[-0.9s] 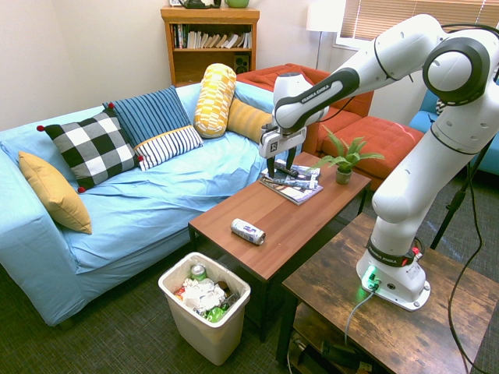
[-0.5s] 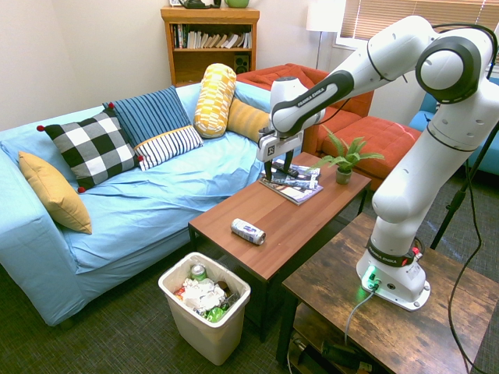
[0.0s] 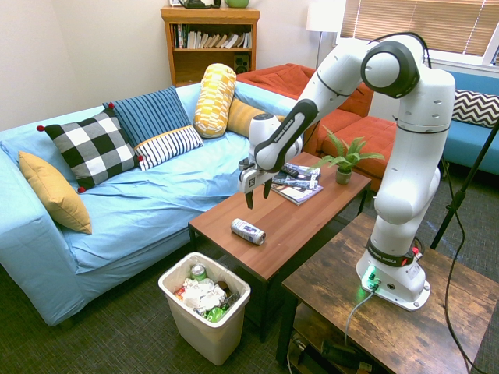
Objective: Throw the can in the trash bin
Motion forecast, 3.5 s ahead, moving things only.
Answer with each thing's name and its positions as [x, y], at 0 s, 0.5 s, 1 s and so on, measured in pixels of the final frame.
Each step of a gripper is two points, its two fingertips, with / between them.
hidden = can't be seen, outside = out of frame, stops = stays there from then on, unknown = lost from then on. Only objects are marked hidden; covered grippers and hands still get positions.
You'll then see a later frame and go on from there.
silver drink can: [248, 231] [248, 231] [248, 231] [245, 231] [229, 230] [210, 246] [205, 251] [203, 254]
robot gripper: [250, 207]/[265, 197] [247, 218]/[261, 208] [245, 229]/[258, 218] [239, 237]/[251, 226] [223, 234]/[232, 225] [204, 250]/[211, 240] [200, 256]/[207, 246] [197, 259]/[204, 249]

